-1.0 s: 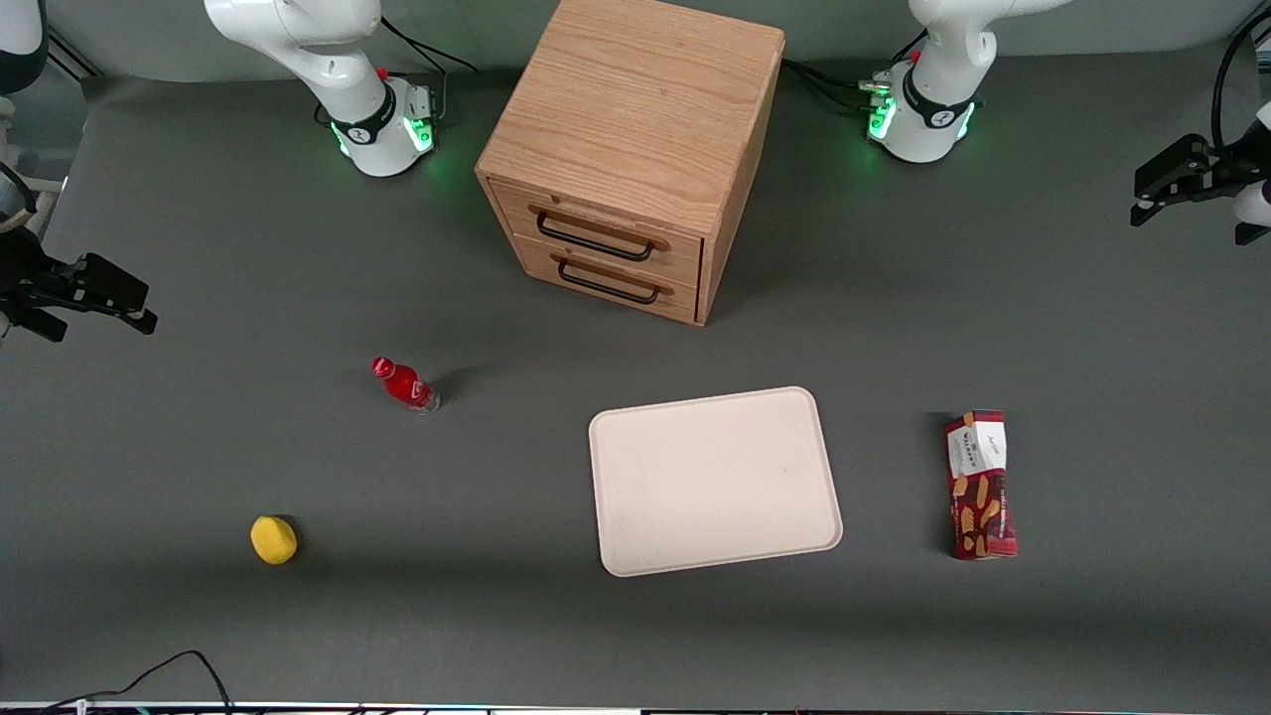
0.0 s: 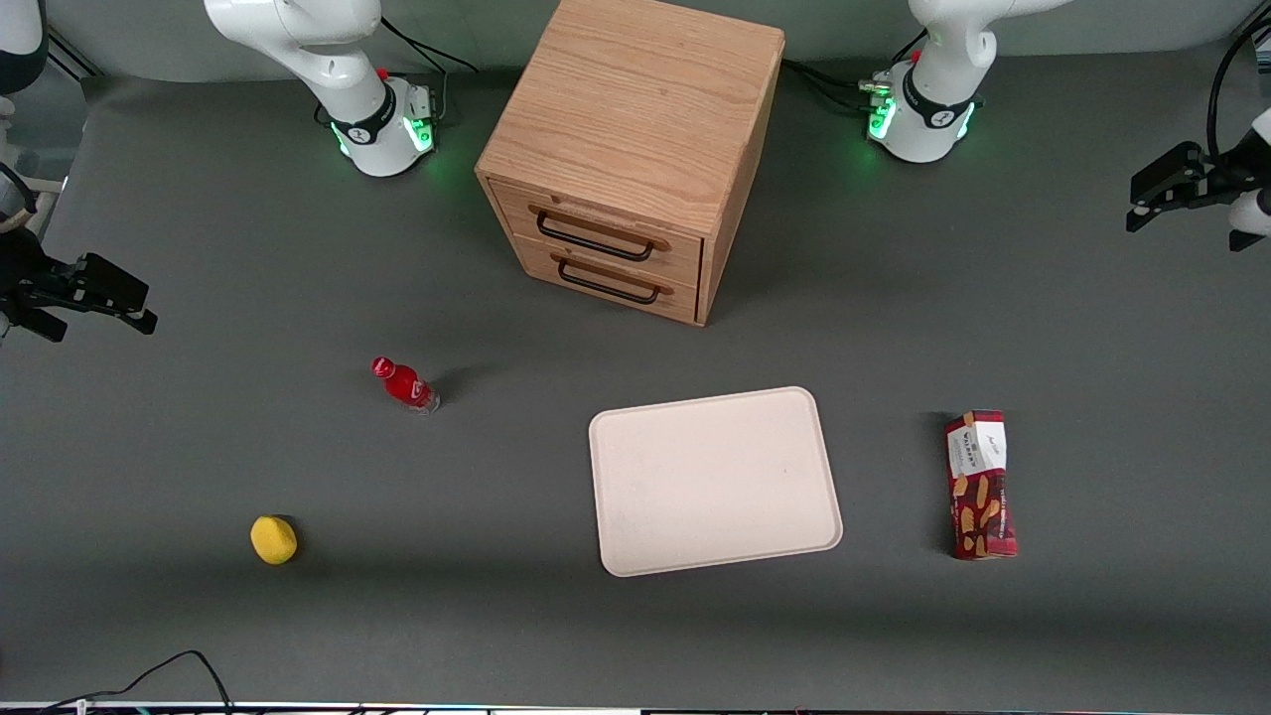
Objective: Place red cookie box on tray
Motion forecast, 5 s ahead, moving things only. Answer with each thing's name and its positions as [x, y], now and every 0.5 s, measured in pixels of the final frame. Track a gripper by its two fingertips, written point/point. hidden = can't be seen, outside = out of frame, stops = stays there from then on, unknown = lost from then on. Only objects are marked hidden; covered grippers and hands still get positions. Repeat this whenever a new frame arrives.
red cookie box: [981, 485] [981, 485] [981, 485] [981, 485] [963, 461] [939, 429] [881, 414] [781, 448] [783, 468] stops
gripper: [1130, 226]/[1226, 243] [1082, 389]/[1164, 405] [975, 517]/[1039, 527] [959, 520]/[1018, 530] [978, 526]/[996, 529] [1018, 507]/[1034, 508] [866, 448]/[882, 446] [785, 494]/[799, 491] [787, 506]/[799, 504] [778, 515]/[821, 507] [961, 478]/[1038, 475]

